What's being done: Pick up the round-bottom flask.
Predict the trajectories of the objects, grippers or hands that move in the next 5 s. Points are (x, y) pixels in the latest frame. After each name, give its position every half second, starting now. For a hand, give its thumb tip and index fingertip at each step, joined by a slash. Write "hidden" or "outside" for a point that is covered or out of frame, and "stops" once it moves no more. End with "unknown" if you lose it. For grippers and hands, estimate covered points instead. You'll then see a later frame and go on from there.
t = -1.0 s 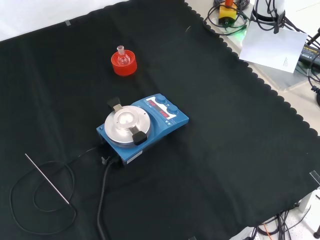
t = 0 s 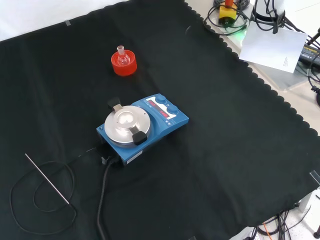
white five-fingered robot hand: outside outside outside (127, 10)/(103, 5) (130, 23)/(107, 17) (133, 32)/(110, 25) (136, 40)/(111, 34) (135, 44)/(111, 38) (133, 47)/(111, 41) (131, 49)/(111, 44) (130, 51)/(111, 46)

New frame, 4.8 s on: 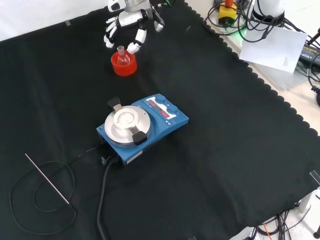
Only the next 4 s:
clear glass round-bottom flask: (122, 56) (122, 56) (122, 56) (122, 56) (122, 56) (122, 56) (122, 54) (120, 49) (119, 46)
white five-fingered robot hand: (130, 51)/(110, 46) (129, 52)/(111, 47) (128, 53)/(112, 48) (127, 53)/(113, 49) (127, 54)/(115, 49) (127, 54)/(116, 50) (126, 52)/(116, 47) (125, 47)/(114, 42) (124, 44)/(114, 39)

